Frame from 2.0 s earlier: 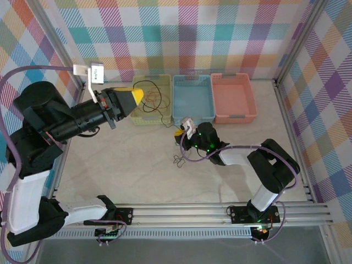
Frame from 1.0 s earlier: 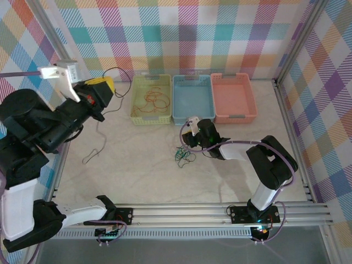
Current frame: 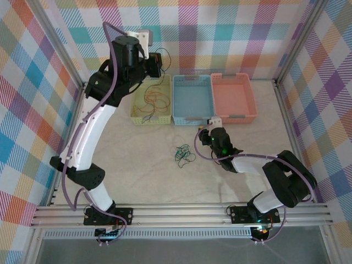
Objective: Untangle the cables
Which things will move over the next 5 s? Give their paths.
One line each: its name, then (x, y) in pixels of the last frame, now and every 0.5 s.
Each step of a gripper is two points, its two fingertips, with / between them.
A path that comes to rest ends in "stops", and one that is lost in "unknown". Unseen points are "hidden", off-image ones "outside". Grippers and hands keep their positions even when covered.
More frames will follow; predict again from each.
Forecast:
black cable: (156, 82) (171, 86) (184, 90) (187, 96) (191, 103) (193, 105) stops
green cable: (183, 153) (183, 153) (183, 153) (183, 153) (183, 153) (183, 153) (183, 153) (183, 153) (185, 153) (184, 152) (180, 133)
robot's left gripper: (158, 56)/(158, 56) (165, 39)/(165, 39) (184, 77)/(185, 77) (181, 90)/(187, 89) (171, 86)/(183, 85) (165, 141)/(175, 140) (175, 150)/(181, 149) (176, 152)/(183, 151) (180, 155)/(183, 155) (181, 153)/(181, 153) (176, 137)/(177, 137)
robot's right gripper: (202, 127)/(210, 126) (202, 127)/(209, 126) (202, 127)/(209, 126) (201, 127)/(209, 126) (198, 128)/(205, 126) (192, 130)/(200, 128) (192, 130)/(200, 128) (192, 130)/(200, 128) stops

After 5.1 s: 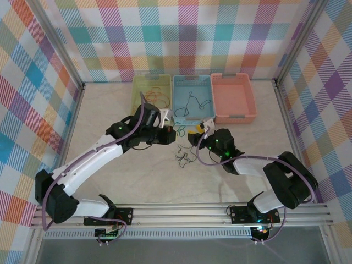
green cable: (179, 130) (176, 138) (173, 146) (174, 148) (175, 149) (177, 150) (178, 150) (179, 150) (180, 150) stops
robot's left gripper: (176, 137)/(176, 137) (169, 146)/(169, 146) (168, 153)/(168, 153) (169, 154)/(170, 154) (170, 155)/(170, 155) (171, 155)/(171, 155) (171, 156)/(171, 156) (171, 156)/(171, 156) (174, 154)/(174, 154) stops
robot's right gripper: (189, 131)/(196, 127) (183, 138)/(188, 129) (182, 141)/(185, 130) (180, 146)/(181, 135) (176, 145)/(177, 136) (175, 143)/(175, 139) (174, 143)/(175, 137) (176, 141)/(176, 139) (180, 144)/(181, 133) (186, 136)/(188, 125) (184, 140)/(185, 128)

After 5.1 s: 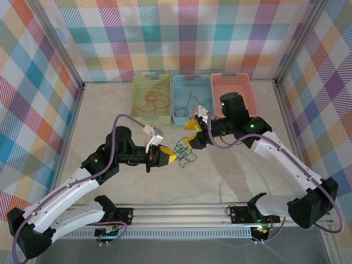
green cable: (183, 149) (183, 148) (182, 144) (183, 139) (181, 140) (181, 140) (181, 140) (181, 138) (181, 132) (182, 127) (180, 134)
robot's left gripper: (176, 156)/(176, 156) (176, 156)/(176, 156) (174, 151)/(177, 159) (168, 151)/(174, 162) (170, 147)/(176, 157) (173, 146)/(177, 153) (173, 146)/(176, 151) (170, 146)/(170, 146) (142, 146)/(142, 147) (130, 146)/(130, 146) (140, 141)/(140, 141)
robot's right gripper: (184, 141)/(185, 129) (183, 137)/(183, 136) (187, 133)/(187, 133) (190, 128)/(190, 128) (189, 129)/(189, 128) (189, 130)/(189, 129) (188, 131)/(188, 130) (190, 128)/(190, 128) (222, 113)/(223, 113) (239, 112)/(240, 112) (221, 117)/(230, 113)

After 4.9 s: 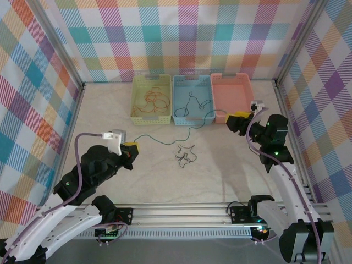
green cable: (181, 131) (175, 144) (174, 145) (175, 144) (178, 140) (184, 133) (180, 133) (195, 101) (224, 90) (231, 90) (232, 93)
robot's left gripper: (138, 144)/(138, 144) (146, 138)/(146, 138) (150, 137)/(151, 137) (151, 137)/(151, 138) (151, 140)/(151, 140) (157, 154)/(157, 154) (165, 151)/(165, 151) (153, 146)/(165, 151) (147, 152)/(160, 157) stops
robot's right gripper: (227, 115)/(235, 113) (197, 134)/(204, 122) (181, 155)/(183, 141) (180, 154)/(181, 145) (183, 135)/(184, 135) (187, 114)/(188, 114) (185, 107)/(185, 107) (206, 86)/(206, 87) (233, 77)/(234, 77) (238, 80)/(238, 80) (238, 86)/(238, 86)

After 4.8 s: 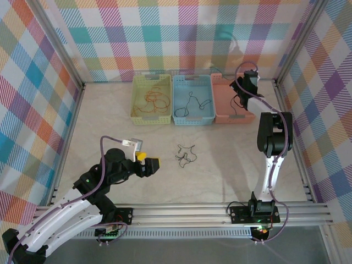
green cable: (230, 91) (233, 97) stops
thin black cable: (186, 156) (186, 156) (186, 156) (186, 156) (186, 156) (187, 156) (185, 153) (183, 149) (179, 152) stops
robot's left gripper: (147, 155)/(160, 159) (147, 155)/(160, 160) (147, 155)/(160, 160) (152, 157)/(165, 159) (173, 154)/(184, 155) (179, 156)/(188, 160) (182, 158)/(182, 158) (178, 142)/(178, 142) (172, 145)/(172, 145) (175, 149)/(175, 149) (175, 153)/(175, 153)
robot's right gripper: (237, 82)/(237, 82) (239, 91)/(239, 91) (234, 92)/(241, 95) (236, 82)/(245, 86) (213, 121)/(222, 122) (216, 124)/(226, 124) (217, 123)/(227, 123) (209, 122)/(218, 120) (182, 148)/(187, 136) (178, 145)/(184, 135) (182, 134)/(190, 128)

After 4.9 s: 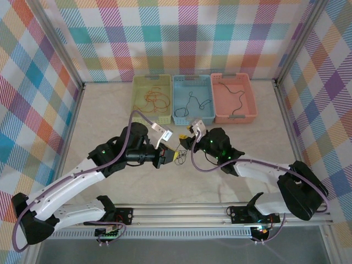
thin black cable: (180, 155) (175, 145) (180, 141) (174, 149) (168, 154) (157, 173) (162, 171) (172, 159) (178, 150) (179, 149) (180, 144)
robot's left gripper: (177, 154)/(177, 154) (162, 150)/(162, 150) (158, 152)/(158, 152) (148, 165)/(148, 165) (137, 172)/(137, 172) (134, 176)/(134, 176) (155, 164)/(156, 164) (167, 135)/(167, 135) (172, 126)/(172, 126) (173, 126)/(174, 127) (166, 131)/(166, 131)
robot's right gripper: (180, 135)/(188, 128) (196, 128)/(205, 124) (208, 125)/(216, 124) (215, 123)/(220, 123) (216, 123)/(221, 123) (217, 124)/(222, 124) (205, 124)/(212, 123) (183, 144)/(187, 132) (182, 159)/(183, 144) (173, 155)/(175, 146) (175, 144)/(175, 144)

